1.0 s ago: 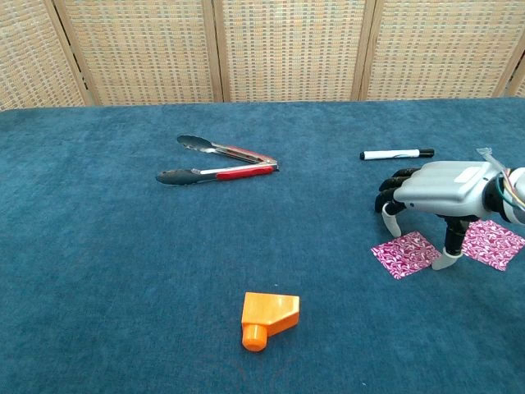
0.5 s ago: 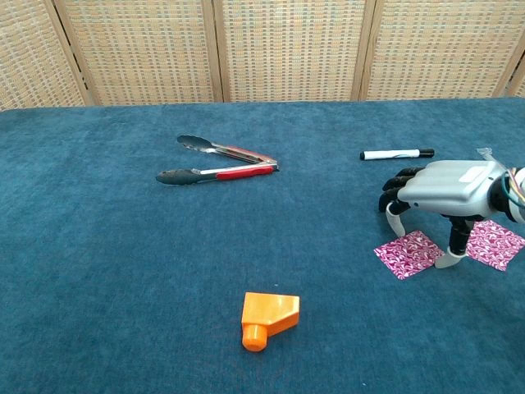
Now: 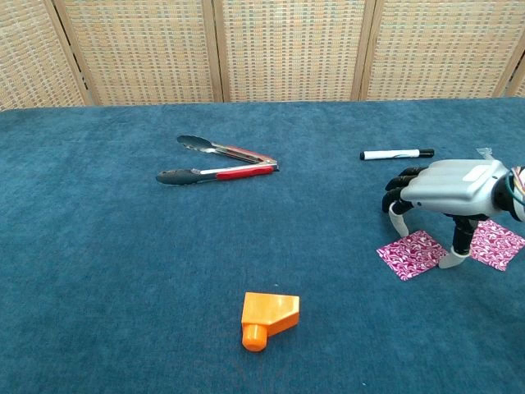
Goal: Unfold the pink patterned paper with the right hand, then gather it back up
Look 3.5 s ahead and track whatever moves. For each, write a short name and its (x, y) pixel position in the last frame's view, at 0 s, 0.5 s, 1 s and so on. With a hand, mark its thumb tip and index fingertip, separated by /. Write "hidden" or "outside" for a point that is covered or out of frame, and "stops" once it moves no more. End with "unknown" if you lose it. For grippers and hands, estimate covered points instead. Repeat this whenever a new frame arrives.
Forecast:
pink patterned paper square: (413, 254) (434, 230) (468, 222) (492, 227) (498, 229) (486, 239) stops
silver five-fingered robot hand: (441, 265)/(405, 235) (465, 239)/(426, 210) (496, 227)/(472, 200) (520, 231)/(497, 204) (523, 233)/(492, 206) (523, 232)/(481, 200) (518, 213)/(465, 174) outside

